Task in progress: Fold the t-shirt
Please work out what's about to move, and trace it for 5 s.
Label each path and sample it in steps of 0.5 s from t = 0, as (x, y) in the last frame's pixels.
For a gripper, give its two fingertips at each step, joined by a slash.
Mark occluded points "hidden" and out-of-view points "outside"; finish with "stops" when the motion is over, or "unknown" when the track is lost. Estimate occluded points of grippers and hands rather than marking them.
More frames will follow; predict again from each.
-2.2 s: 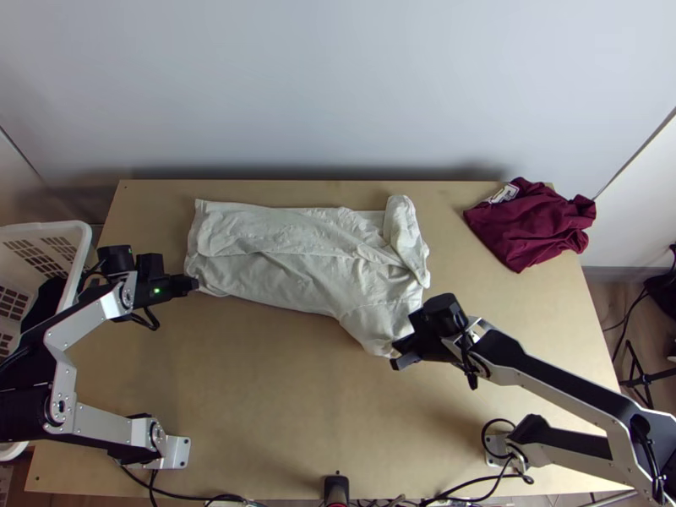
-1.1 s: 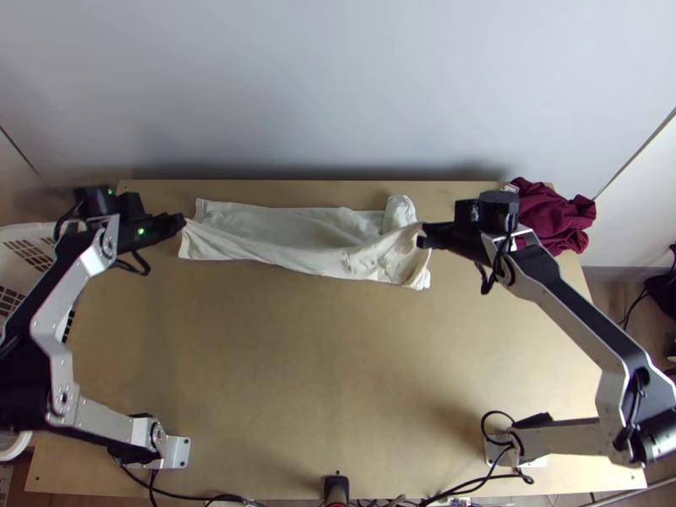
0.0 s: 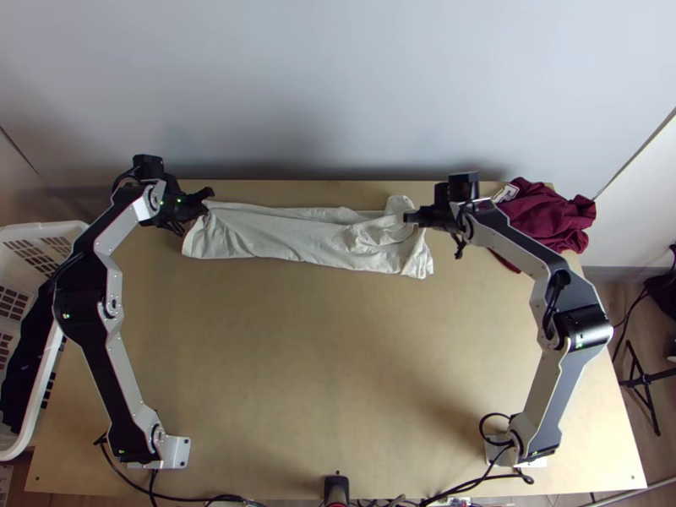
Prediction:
white t-shirt: (313, 238) (313, 238) (313, 238) (313, 238) (313, 238) (303, 238) (291, 238) (284, 239) (298, 239) (312, 240) (328, 241)
robot's left gripper: (206, 212)/(206, 212) (176, 219)/(194, 206) (167, 229)/(184, 214) (189, 227)/(203, 211) (208, 230)/(213, 223) (192, 232)/(192, 232) (159, 251)/(159, 251) (163, 215)/(163, 215) (215, 203)/(215, 202) (267, 214)/(267, 214) (311, 222)/(312, 222)
robot's right gripper: (416, 214)/(417, 214) (405, 222)/(436, 220) (428, 221)/(464, 217) (443, 224)/(480, 221) (450, 212)/(488, 211) (451, 209)/(489, 210) (444, 211)/(480, 213) (441, 215)/(477, 217) (444, 224)/(480, 226) (447, 231)/(483, 233) (451, 243)/(486, 246)

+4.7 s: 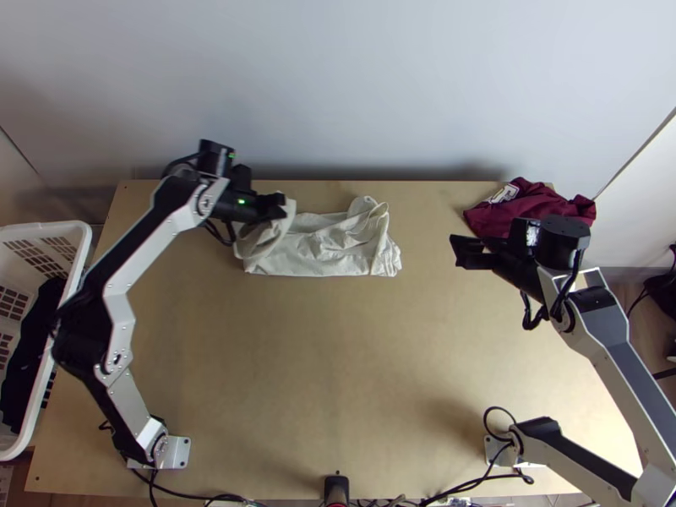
white t-shirt: (318, 240) (331, 240) (338, 240) (340, 240) (340, 240) (340, 240) (340, 240) (340, 240) (340, 239) (339, 236) (338, 231)
robot's left gripper: (287, 219)/(287, 219) (327, 222)/(327, 222) (366, 232)/(366, 232) (381, 230)/(392, 230) (395, 203)/(425, 203) (314, 202)/(345, 204) (250, 260)/(279, 259) (240, 268)/(269, 264) (229, 266)/(258, 260) (221, 260)/(250, 253) (218, 258)/(246, 252)
robot's right gripper: (448, 236)/(484, 237) (451, 248)/(485, 250) (450, 261)/(484, 264) (452, 271)/(485, 274) (451, 273)/(483, 276) (417, 269)/(448, 268) (355, 266)/(386, 263) (321, 267)/(352, 268) (323, 271)/(351, 282) (331, 248)/(354, 261) (340, 237)/(342, 238)

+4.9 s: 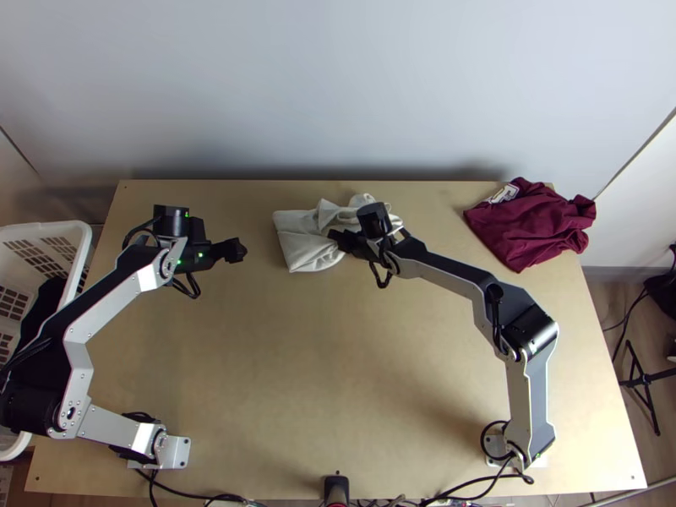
white t-shirt: (337, 231) (342, 227) (360, 206) (412, 156) (464, 169) (517, 183) (543, 200) (543, 212) (552, 216) stops
robot's left gripper: (218, 258)/(247, 252) (213, 258)/(242, 251) (207, 255)/(235, 248) (205, 254)/(234, 247) (210, 251)/(239, 244) (214, 253)/(242, 246) (213, 255)/(242, 249) (217, 257)/(246, 252) (218, 261)/(248, 256) (194, 257)/(224, 250) (161, 263)/(193, 258)
robot's right gripper: (339, 239)/(344, 241) (341, 232)/(343, 232) (350, 198)/(352, 198) (421, 141)/(422, 142) (516, 133)/(518, 134) (574, 145)/(575, 146) (551, 191)/(552, 191) (547, 225)/(548, 226) (549, 226)/(578, 237) (538, 231)/(574, 238) (528, 256)/(569, 260)

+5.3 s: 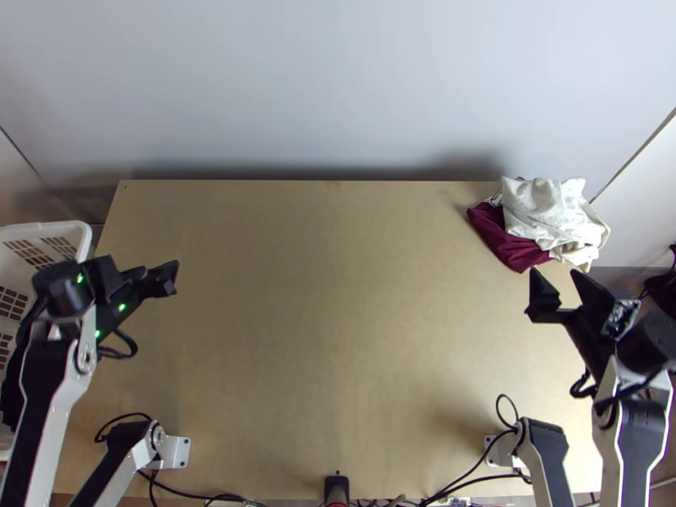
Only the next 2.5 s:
robot's left gripper: (145, 269)/(179, 264) (132, 282)/(168, 281) (127, 292)/(166, 294) (118, 289)/(158, 292) (138, 305)/(175, 306) (138, 313)/(176, 313)
robot's right gripper: (528, 268)/(571, 270) (528, 288)/(572, 288) (526, 296)/(573, 293) (514, 294)/(560, 286) (481, 311)/(519, 304) (476, 315)/(514, 308)

